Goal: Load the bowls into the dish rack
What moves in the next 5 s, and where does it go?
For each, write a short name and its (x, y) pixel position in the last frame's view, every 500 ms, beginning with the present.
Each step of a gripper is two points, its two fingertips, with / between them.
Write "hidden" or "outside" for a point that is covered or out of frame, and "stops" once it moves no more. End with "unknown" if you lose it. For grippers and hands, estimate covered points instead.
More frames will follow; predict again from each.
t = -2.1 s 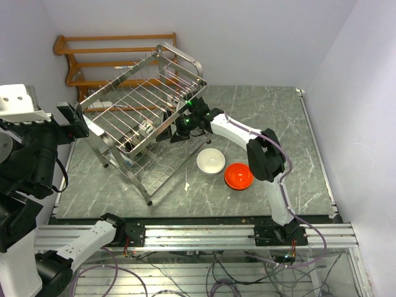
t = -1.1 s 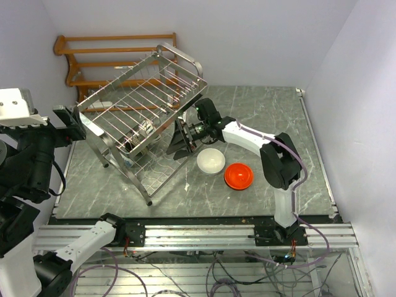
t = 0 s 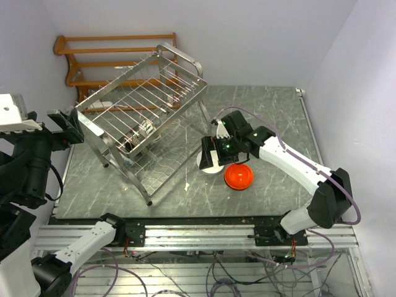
white bowl: (211, 161) (211, 161) (211, 161) (211, 162) (206, 164) (177, 159) (162, 165) (147, 171) stops
robot's left gripper: (35, 110)/(75, 106) (36, 112)/(76, 108) (36, 114)/(76, 109) (35, 116)/(75, 110) (35, 117)/(75, 112) (31, 118)/(71, 112) (26, 119)/(67, 112) (21, 122)/(62, 114) (15, 125)/(57, 117) stops
robot's right gripper: (200, 167)/(218, 164) (197, 167)/(214, 160) (201, 172)/(208, 168) (202, 168)/(202, 168) (195, 167)/(195, 167) (165, 162)/(165, 162) (148, 164)/(148, 164) (141, 167)/(141, 167) (140, 170)/(140, 170) (139, 169)/(139, 169) (139, 170)/(141, 173)

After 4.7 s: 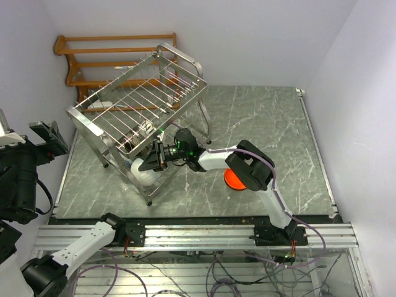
orange bowl: (238, 176) (238, 176) (238, 176) (238, 176) (238, 176) (238, 176) (239, 176) (239, 177) (228, 165) (195, 154) (170, 148)
robot's left gripper: (12, 128)/(54, 119) (13, 127)/(55, 118) (9, 130)/(51, 121) (15, 127)/(56, 119) (21, 125)/(61, 118) (29, 122)/(68, 117) (34, 122)/(73, 117) (38, 122)/(76, 117) (36, 120)/(75, 116) (25, 121)/(65, 114) (20, 121)/(61, 114)
robot's right gripper: (139, 170)/(141, 171) (138, 168)/(142, 172) (144, 161)/(150, 163) (162, 166)/(171, 168) (195, 167)/(206, 169) (218, 175)/(230, 176) (220, 179)/(231, 180) (225, 176)/(225, 176) (219, 163)/(219, 163) (185, 151)/(185, 151) (165, 144)/(165, 144)

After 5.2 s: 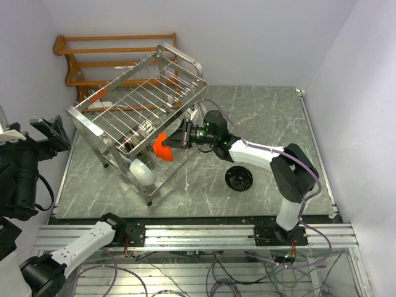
orange bowl: (164, 147) (154, 153) (152, 160) (154, 162) stops
robot's left gripper: (17, 121)/(59, 113) (8, 126)/(50, 116) (7, 128)/(49, 118) (6, 128)/(48, 118) (5, 128)/(47, 118) (8, 128)/(49, 118) (8, 127)/(50, 118) (16, 126)/(57, 119) (23, 126)/(63, 120) (26, 126)/(65, 120) (29, 127)/(67, 120)
robot's right gripper: (162, 143)/(162, 143) (153, 149)/(153, 149) (152, 156)/(152, 156) (152, 158)/(152, 158) (152, 156)/(153, 157) (153, 157)/(156, 158) (158, 154)/(162, 155) (189, 158)/(197, 159) (222, 182)/(232, 183) (229, 184)/(233, 184) (229, 183)/(229, 183)

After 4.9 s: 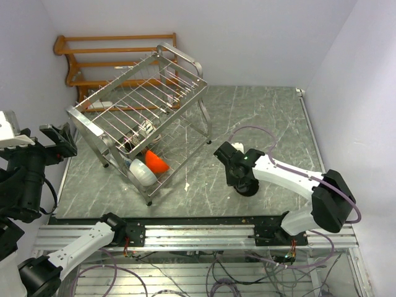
tan bowl with black interior: (246, 183) (206, 168) (185, 157) (178, 154) (172, 154) (167, 153) (164, 151) (165, 149) (166, 148) stops
robot's left gripper: (29, 127)/(67, 120) (23, 127)/(62, 120) (13, 129)/(53, 120) (12, 130)/(52, 120) (14, 128)/(54, 119) (16, 128)/(56, 118) (20, 125)/(60, 116) stops
robot's right gripper: (232, 183)/(232, 183) (195, 168)/(195, 168) (179, 158)/(179, 158) (174, 155)/(175, 155) (170, 153)/(170, 153) (166, 151)/(166, 151) (164, 150)/(164, 150) (166, 148)/(166, 148) (167, 148)/(167, 148) (171, 151)/(172, 151) (169, 148)/(170, 148)

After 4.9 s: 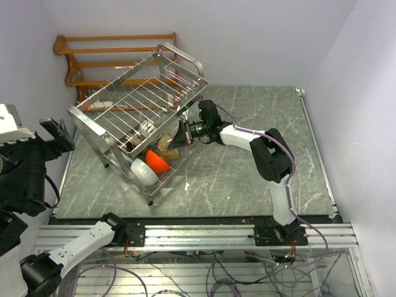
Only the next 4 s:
robot's left gripper: (21, 126)/(61, 117) (21, 126)/(61, 117) (20, 126)/(60, 118) (20, 127)/(60, 118) (19, 127)/(58, 118) (18, 128)/(58, 118) (18, 128)/(58, 119) (24, 124)/(63, 117) (34, 120)/(72, 115)
robot's right gripper: (169, 148)/(169, 148) (171, 150)/(174, 150) (171, 149)/(181, 148) (171, 142)/(182, 141) (179, 147)/(191, 144) (191, 166)/(202, 162) (208, 163)/(225, 159) (227, 138)/(249, 140) (232, 127)/(255, 130)

